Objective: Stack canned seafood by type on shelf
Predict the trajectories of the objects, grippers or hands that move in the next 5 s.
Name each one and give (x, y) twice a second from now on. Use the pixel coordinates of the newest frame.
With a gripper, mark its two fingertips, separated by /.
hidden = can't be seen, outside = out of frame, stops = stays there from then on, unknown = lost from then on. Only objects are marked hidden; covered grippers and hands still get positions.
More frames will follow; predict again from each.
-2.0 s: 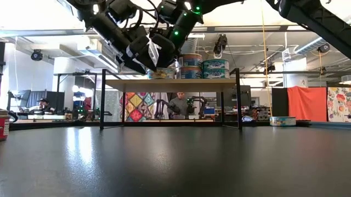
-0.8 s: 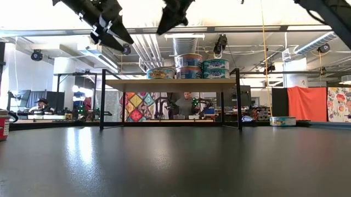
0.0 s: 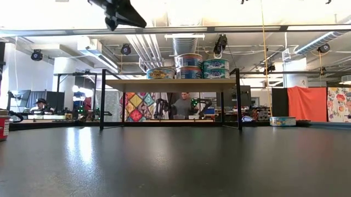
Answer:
blue and yellow tuna can: (282, 121) (282, 121) (282, 121) (282, 121) (282, 121) (282, 121) (282, 121) (282, 122) (273, 123) (260, 125) (246, 127)
left gripper: (146, 25)/(144, 27) (164, 30)/(162, 31) (183, 20)/(180, 22) (189, 25)/(187, 27) (179, 32)/(176, 35) (151, 26)/(149, 28) (122, 19)/(119, 20) (107, 20)/(105, 21) outside outside outside
right gripper: outside (279, 18)/(281, 20) (304, 25)/(306, 27) (316, 40)/(319, 42) (301, 54)/(303, 56) (291, 77)/(293, 78) (282, 101)/(284, 101) (278, 115)/(282, 115) (268, 111)/(272, 111) (252, 98)/(256, 99) (237, 86)/(241, 87)

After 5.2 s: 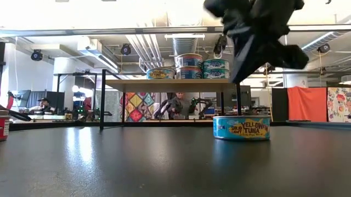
blue and yellow tuna can: (242, 128) (242, 128) (242, 128) (242, 128) (236, 128) (227, 129) (228, 129) (232, 129) (254, 129) (208, 70) (159, 24)
left gripper: outside outside (144, 27)/(135, 42) (170, 52)/(159, 71) (197, 99)/(183, 106) (217, 131)/(201, 129) (230, 139)/(212, 134) (241, 139)/(221, 134) (274, 136)/(250, 131) (219, 71)/(203, 78) (161, 19)/(150, 33)
right gripper: (231, 82)/(236, 83) (275, 84)/(281, 85) (281, 106)/(293, 109) (272, 116)/(288, 121) (261, 123)/(276, 132) (250, 129)/(264, 140) (248, 131)/(263, 142) (252, 131)/(268, 142) (271, 132)/(293, 143) (248, 72)/(264, 71) (198, 14)/(201, 14)

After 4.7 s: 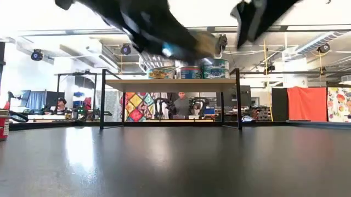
blue and yellow tuna can: (189, 46) (153, 31) (147, 48) (153, 59) (156, 59) (157, 59) (158, 59) (159, 60) (161, 62) stops
left gripper: (197, 45)/(184, 56) (154, 27)/(144, 39) (147, 47)/(138, 53) (154, 59)/(144, 62) (156, 60)/(146, 63) (156, 59)/(146, 63) (156, 59)/(147, 63) (156, 60)/(147, 65) (155, 63)/(148, 66) (152, 63)/(146, 67) (142, 53)/(138, 60)
right gripper: (238, 48)/(252, 42) (176, 11)/(181, 14) (144, 23)/(151, 28) (148, 47)/(152, 48) (154, 49)/(157, 50) (156, 50)/(160, 51) (158, 51)/(163, 53) (159, 53)/(165, 55) (159, 56)/(165, 57) (158, 55)/(165, 57) (157, 42)/(161, 45)

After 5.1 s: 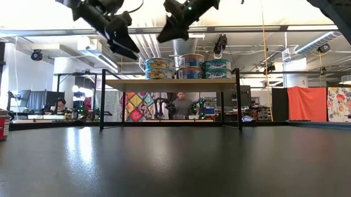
red albacore tuna can: (2, 129) (2, 129) (2, 129) (2, 129) (2, 129) (2, 129) (6, 131) (12, 134) (12, 134) (19, 133) (56, 132)
pink and blue salmon can: (1, 123) (1, 123) (1, 123) (1, 123) (1, 123) (1, 123) (13, 123) (30, 125) (30, 125) (33, 125) (52, 124)
left gripper: (139, 51)/(137, 59) (143, 65)/(139, 71) (151, 75)/(143, 76) (128, 61)/(120, 62) (63, 53)/(58, 53) (8, 88)/(1, 86) outside (63, 80)/(53, 87) (34, 90)/(19, 93) outside (28, 94)/(23, 96)
right gripper: (157, 39)/(160, 42) (189, 44)/(191, 45) (191, 56)/(195, 56) (185, 47)/(188, 49) outside outside outside outside outside outside outside

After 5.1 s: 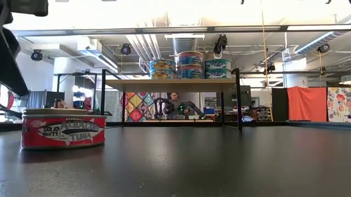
pink and blue salmon can: (55, 124) (55, 124) (55, 124) (53, 124) (45, 124) (51, 124) (59, 115) (74, 95) (102, 62) (123, 46) (128, 60)
left gripper: (28, 94)/(23, 96) (16, 105)/(11, 107) (19, 129)/(17, 125) (7, 138)/(28, 127) (22, 138)/(40, 129) (30, 137)/(48, 128) (46, 124)/(58, 118) (70, 100)/(69, 105) (105, 64)/(93, 74) (128, 49)/(114, 54) (132, 64)/(119, 65)
right gripper: outside (131, 23)/(150, 42) (103, 100)/(126, 100) (90, 124)/(112, 122) (83, 128)/(106, 124) (93, 131)/(114, 128) (97, 125)/(119, 124) (103, 79)/(124, 86) (114, 21)/(131, 34) (126, 15)/(137, 23) (135, 38)/(138, 40)

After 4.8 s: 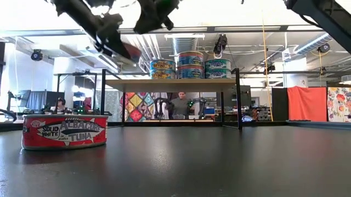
pink and blue salmon can: (126, 55) (131, 67) (129, 69) (127, 71) (131, 67) (130, 68) (130, 68) (127, 68) stops
left gripper: (131, 58)/(118, 61) (134, 72)/(121, 72) (131, 74)/(118, 73) (128, 76)/(115, 73) (126, 70)/(119, 73) (129, 73)/(123, 74) (123, 71)/(119, 75) (128, 71)/(119, 72) (132, 68)/(120, 69) (131, 63)/(122, 63) (129, 66)/(122, 65)
right gripper: (135, 31)/(139, 33) (134, 48)/(137, 49) (135, 51)/(137, 52) (135, 54)/(138, 55) (134, 55)/(137, 57) (134, 53)/(137, 54) (136, 51)/(138, 52) (132, 53)/(134, 55) (130, 54)/(132, 56) (130, 59)/(133, 60) (130, 59)/(133, 60)

